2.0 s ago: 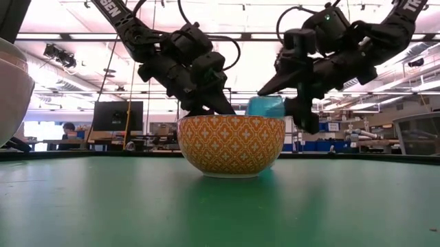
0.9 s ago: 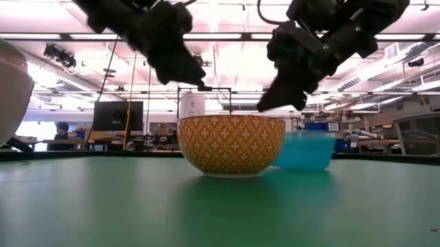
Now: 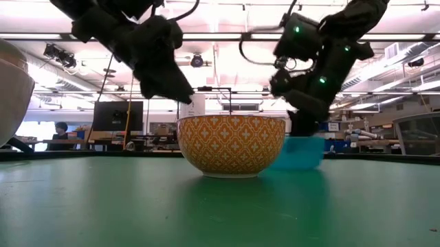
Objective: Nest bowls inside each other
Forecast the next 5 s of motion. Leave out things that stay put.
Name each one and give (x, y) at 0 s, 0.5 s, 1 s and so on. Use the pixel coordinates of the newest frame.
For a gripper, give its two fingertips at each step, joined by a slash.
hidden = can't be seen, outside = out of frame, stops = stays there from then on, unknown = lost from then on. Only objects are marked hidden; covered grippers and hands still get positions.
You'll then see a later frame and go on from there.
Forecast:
translucent blue bowl: (293, 152) (231, 93) (219, 93) (152, 97) (15, 19) hidden hidden hidden hidden hidden hidden
orange patterned bowl: (231, 145) (231, 145) (231, 145) (231, 145) (231, 145) (231, 143) (228, 124) (226, 104) (227, 88) (233, 85) (192, 77)
robot's left gripper: (191, 101)/(194, 92) (209, 79)/(214, 70) (201, 86)/(202, 85) (157, 89)/(157, 88) outside outside (52, 43)/(17, 15) (146, 43)/(148, 38) (198, 65)/(204, 68) (205, 67)/(213, 69) (207, 74)/(211, 76)
robot's right gripper: (287, 154)/(287, 154) (236, 86)/(237, 86) (229, 78)/(233, 78) (241, 24)/(247, 28) (247, 70)/(253, 76) (243, 89)/(250, 97) (236, 135)/(240, 144) (232, 134)/(233, 134) (237, 75)/(239, 74) (248, 71)/(250, 70) (237, 63)/(239, 62)

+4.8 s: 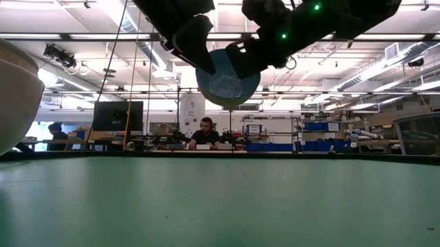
orange patterned bowl: (228, 78) (139, 76) (31, 43) hidden hidden hidden hidden hidden hidden hidden hidden
robot's left gripper: (206, 70)/(214, 73) (182, 85)/(182, 85) (67, 67)/(65, 66) outside outside (87, 48)/(59, 25) outside outside (131, 34)/(131, 34) (134, 32)/(134, 32) (132, 40)/(132, 40)
robot's right gripper: (239, 65)/(241, 65) (223, 31)/(231, 32) (240, 48)/(246, 52) (232, 68)/(238, 73) (232, 70)/(238, 75) (230, 61)/(236, 67) outside outside (315, 18)/(312, 26) (340, 25)/(336, 33) (341, 46)/(337, 54)

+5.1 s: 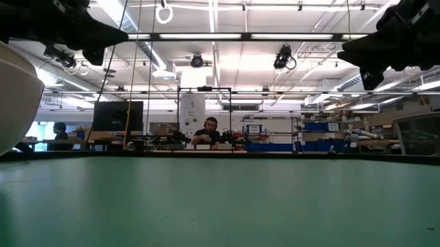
robot's left gripper: (127, 36)/(127, 36) (119, 49)/(119, 49) (108, 35)/(108, 35) (108, 41)/(108, 41) (103, 33)/(103, 33) (106, 45)/(106, 45) (106, 53)/(106, 53) stops
robot's right gripper: (342, 49)/(338, 56) (342, 51)/(338, 59) (339, 45)/(336, 52) (337, 34)/(334, 41) (349, 27)/(344, 35) (347, 48)/(343, 55) (347, 53)/(343, 60) stops

